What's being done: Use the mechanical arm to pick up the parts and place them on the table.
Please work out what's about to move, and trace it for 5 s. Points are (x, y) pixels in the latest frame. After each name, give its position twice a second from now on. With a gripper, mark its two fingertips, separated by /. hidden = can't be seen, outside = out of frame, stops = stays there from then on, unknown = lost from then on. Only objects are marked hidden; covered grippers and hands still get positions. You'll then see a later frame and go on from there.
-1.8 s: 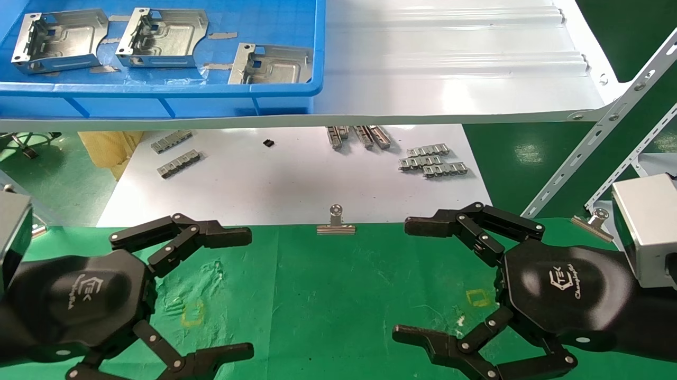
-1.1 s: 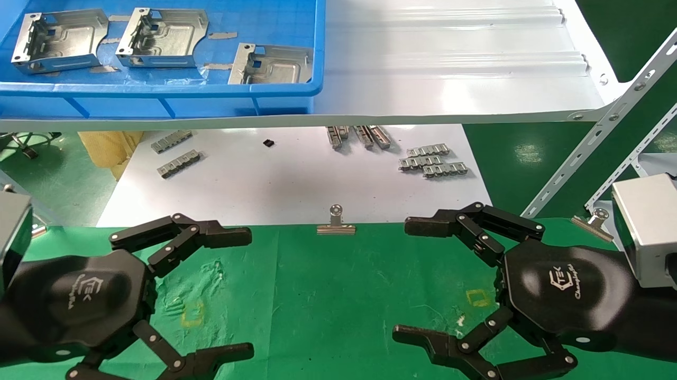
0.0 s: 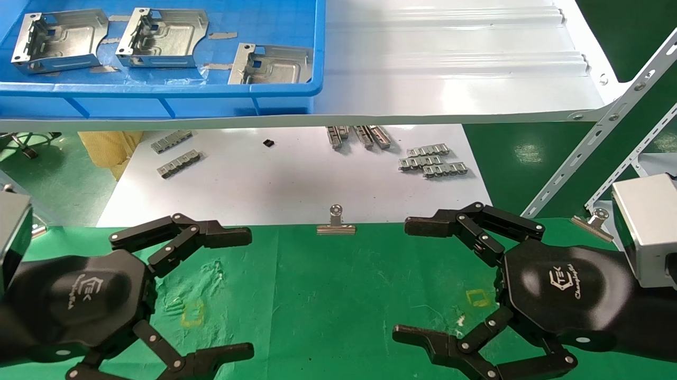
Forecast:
robot's left gripper: (254, 330)/(250, 237) (254, 330)/(250, 237) (254, 330)/(250, 237) (254, 330)/(250, 237) (254, 330)/(250, 237) (256, 255)/(245, 173) (223, 12)/outside (175, 15)/outside (158, 26)/(123, 6) (146, 28)/(121, 13) (147, 27)/(126, 15)
robot's right gripper: (438, 319)/(438, 235) (438, 318)/(438, 235) (432, 311)/(433, 239) (423, 292)/(424, 252) (420, 276)/(420, 265) (420, 273)/(420, 268) (420, 276)/(420, 265) (423, 292)/(424, 252) (432, 310)/(433, 240) (437, 318)/(438, 235) (438, 319)/(438, 235)

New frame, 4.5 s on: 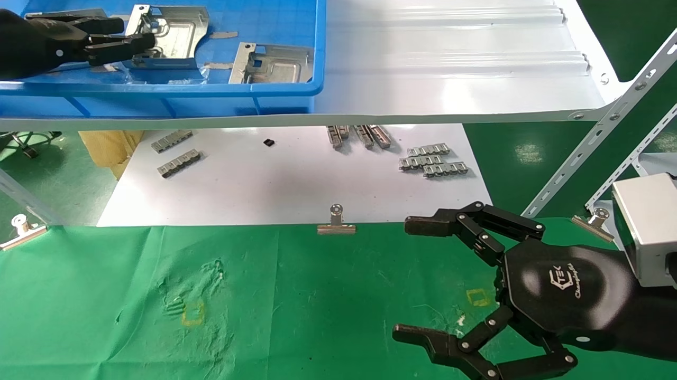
silver stamped metal bracket: (167, 36) (170, 37) (171, 37) hidden (245, 15) (242, 131) (233, 231) (218, 264) (204, 296) (195, 316) (195, 316)
robot's left gripper: (147, 29)/(122, 15) (147, 27)/(126, 15) (141, 17)/(132, 12) outside outside (231, 45)/(228, 34) (205, 247)/(206, 238) (183, 291)/(185, 284) (190, 281)/(192, 272) (199, 267)/(199, 248) (203, 273)/(202, 232)

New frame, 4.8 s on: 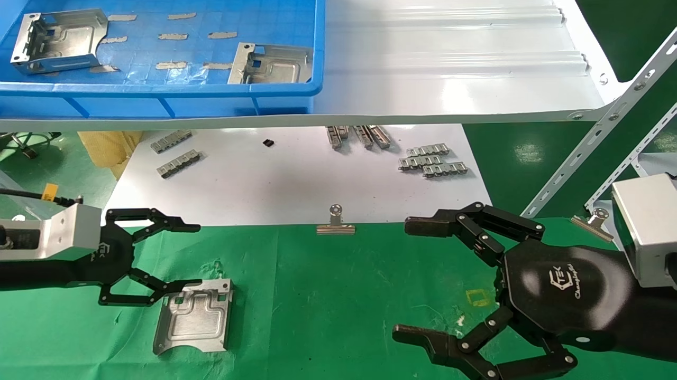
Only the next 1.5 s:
robot's left gripper: (201, 268)/(200, 236) (216, 279)/(213, 228) (238, 286)/(233, 225) (251, 294)/(245, 224)

